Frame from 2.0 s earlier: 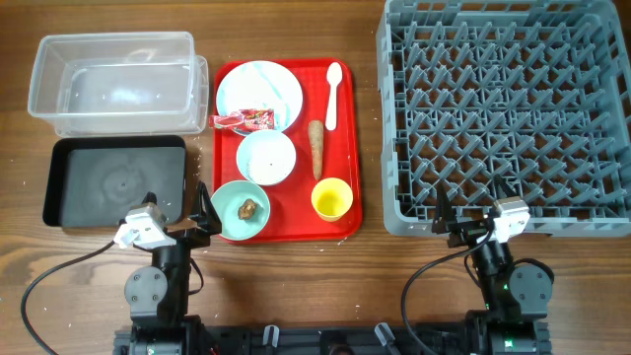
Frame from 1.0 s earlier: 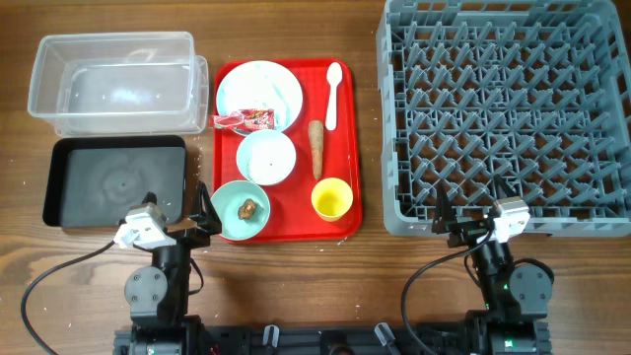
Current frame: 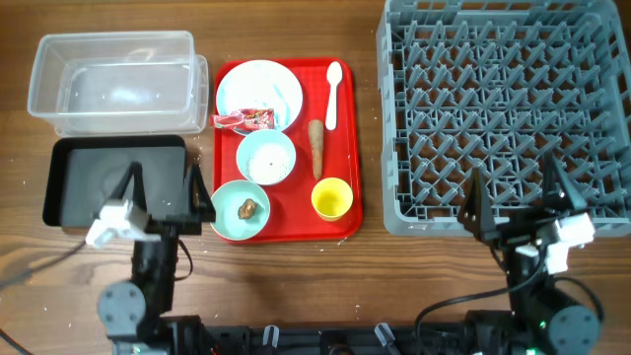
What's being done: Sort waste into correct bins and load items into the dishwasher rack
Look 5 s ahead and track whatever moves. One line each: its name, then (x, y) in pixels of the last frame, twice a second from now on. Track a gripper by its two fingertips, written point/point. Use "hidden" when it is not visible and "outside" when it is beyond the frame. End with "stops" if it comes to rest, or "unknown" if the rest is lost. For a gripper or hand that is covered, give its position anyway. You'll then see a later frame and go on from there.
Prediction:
red candy wrapper: (243, 120) (243, 120) (243, 120) (245, 120) (253, 117) hidden (123, 108) stops
crumpled white napkin: (256, 93) (256, 93) (256, 93) (259, 94) (260, 98) (215, 51) (165, 64) (146, 76) stops
light blue bowl: (266, 158) (266, 158) (266, 158) (266, 158) (266, 158) (266, 158) (266, 158) (266, 158) (266, 158) (267, 156) (229, 156)
white rice: (268, 165) (268, 165) (268, 165) (268, 165) (268, 165) (268, 165) (268, 165) (268, 165) (268, 165) (269, 163) (228, 170)
robot's left gripper: (138, 163)/(193, 164) (163, 36)/(217, 33) (231, 65)/(279, 61) (237, 108)/(271, 79) (253, 114)/(262, 105) (221, 50)/(222, 50) (121, 82)/(149, 45) (169, 78)/(207, 54) (280, 136)/(313, 139) (292, 160)/(298, 161) (260, 123)/(260, 123)
robot's right gripper: (476, 167)/(545, 153) (466, 86)/(531, 72) (441, 92)/(494, 89) (434, 100)/(484, 98) (434, 99)/(484, 99) (434, 100)/(484, 101) (434, 99)/(483, 101) (435, 94)/(484, 97) stops

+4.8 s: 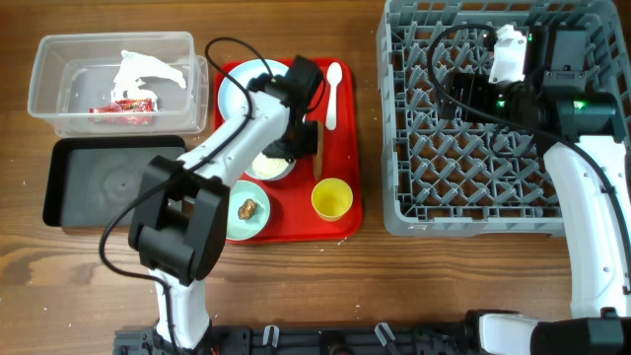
light blue bowl: (267, 154) (172, 160) (129, 153) (125, 143) (192, 139) (239, 143) (243, 149) (248, 155) stops
mint green bowl: (239, 210) (239, 210) (239, 210) (239, 210) (239, 210) (239, 210) (240, 210) (240, 210) (186, 163) (135, 135) (170, 137)
white rice: (270, 161) (164, 183) (129, 190) stops
brown food scrap: (247, 208) (247, 208) (247, 208) (247, 208) (247, 208) (248, 210) (249, 213) (249, 215) (185, 174) hidden hidden
robot's left gripper: (296, 155)/(297, 155) (164, 135)/(164, 135) (104, 133)/(104, 132) (107, 131)/(107, 131) (190, 101)/(190, 101) (272, 154)/(278, 153) (253, 191)/(280, 184) (269, 208)/(269, 207) (211, 134)/(211, 134) (119, 119)/(119, 119) (109, 113)/(109, 113)

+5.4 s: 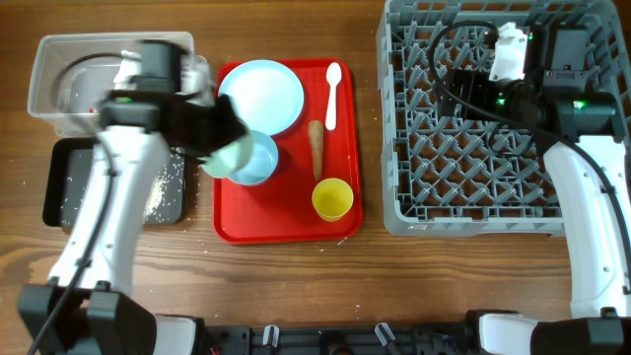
mint green bowl: (225, 150) (240, 174) (254, 198) (260, 208) stops
yellow cup: (332, 199) (332, 199) (332, 199) (334, 192) (331, 161) (314, 76) (339, 88) (339, 85) (367, 94) (426, 124) (426, 161)
robot's left gripper: (245, 131)/(245, 131) (287, 200)/(288, 199) (292, 172)/(316, 168) (313, 195)/(319, 195) (319, 159)/(319, 159) (305, 90)/(305, 90) (325, 97)/(325, 97) (323, 95)/(323, 95) (323, 97)/(323, 92) (255, 115)/(266, 108) (237, 114)/(249, 107)
robot's right gripper: (434, 89)/(483, 93) (434, 89)/(483, 93) (430, 92)/(478, 97) (430, 92)/(478, 97) (411, 87)/(451, 90) (357, 82)/(358, 53) (337, 93)/(335, 70) (337, 93)/(336, 77) (369, 71)/(372, 60) (432, 129)/(461, 138) (413, 156)/(445, 159)

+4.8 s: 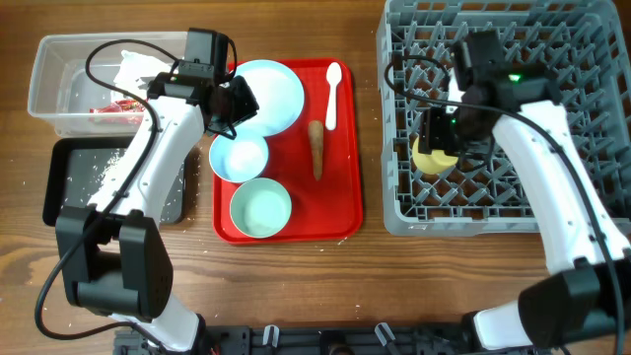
yellow cup: (434, 155) (414, 170) stops
carrot: (317, 149) (317, 149) (317, 149) (314, 151) hidden (145, 177) stops
white plastic spoon: (333, 95) (333, 95) (333, 95) (333, 95) (333, 95) (333, 95) (331, 94) (329, 94) (326, 94) (376, 54) (417, 100)
robot's left gripper: (240, 114)/(251, 107) (236, 114)/(248, 107) (300, 127)/(344, 136) (318, 149)/(323, 150) (233, 103)/(239, 101) (138, 177)/(141, 168) (149, 133)/(174, 111) (167, 124)/(207, 101) stops
robot's right gripper: (422, 146)/(455, 149) (402, 152)/(446, 157) (405, 96)/(451, 104) (409, 95)/(455, 103) (408, 92)/(454, 100) (407, 87)/(454, 96) (332, 50)/(376, 51) (319, 89)/(347, 91) (327, 92)/(328, 92) (370, 51)/(371, 51) (438, 101)/(439, 101)

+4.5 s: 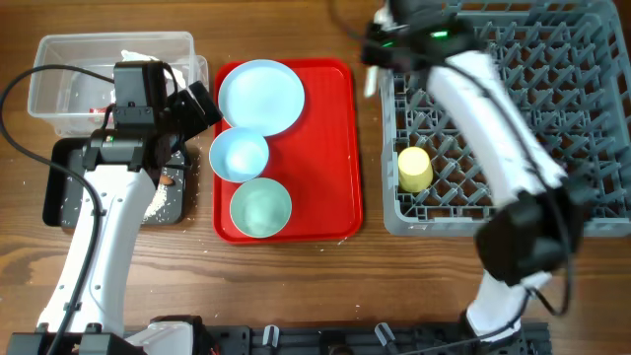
light blue plate: (260, 97) (260, 97) (260, 97) (260, 97) (260, 97) (260, 97) (260, 97) (264, 90) (267, 83) stops
light blue bowl: (239, 155) (239, 155) (239, 155) (239, 155) (239, 155) (239, 155) (243, 155) hidden hidden (436, 20) (420, 47)
white plastic spoon: (376, 54) (417, 100) (458, 146) (491, 182) hidden hidden hidden hidden hidden hidden hidden
robot's left gripper: (167, 125)/(211, 100) (168, 125)/(211, 100) (168, 125)/(211, 100) (168, 125)/(211, 100) (168, 125)/(211, 100) (156, 126)/(200, 99) (114, 152)/(152, 114) stops
robot's right gripper: (370, 51)/(371, 51) (438, 101)/(439, 101) (495, 160)/(495, 161) (493, 200)/(494, 201) (488, 176)/(493, 181) (371, 59)/(415, 76) (267, 139)/(281, 137) (305, 117)/(306, 117) outside (448, 17)/(449, 17) (406, 30)/(438, 8)

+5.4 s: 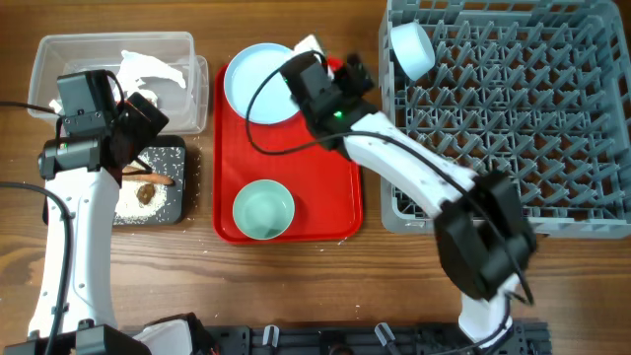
light blue plate: (267, 83) (267, 83) (267, 83) (267, 83) (267, 83) (267, 83) (267, 83) (267, 83) (318, 70) (403, 48) (488, 26)
mint green bowl: (263, 209) (263, 209) (300, 145) (385, 115) (443, 100) (419, 115) stops
robot's right gripper: (318, 84)/(357, 59) (280, 197)/(297, 192) (336, 138)/(336, 138) (456, 76)/(457, 76) (446, 85)/(447, 84) (388, 58)/(429, 45) (259, 109)/(303, 101) (288, 95)/(319, 99) (306, 108)/(313, 109) (353, 66)/(353, 66) (546, 41)/(546, 41)

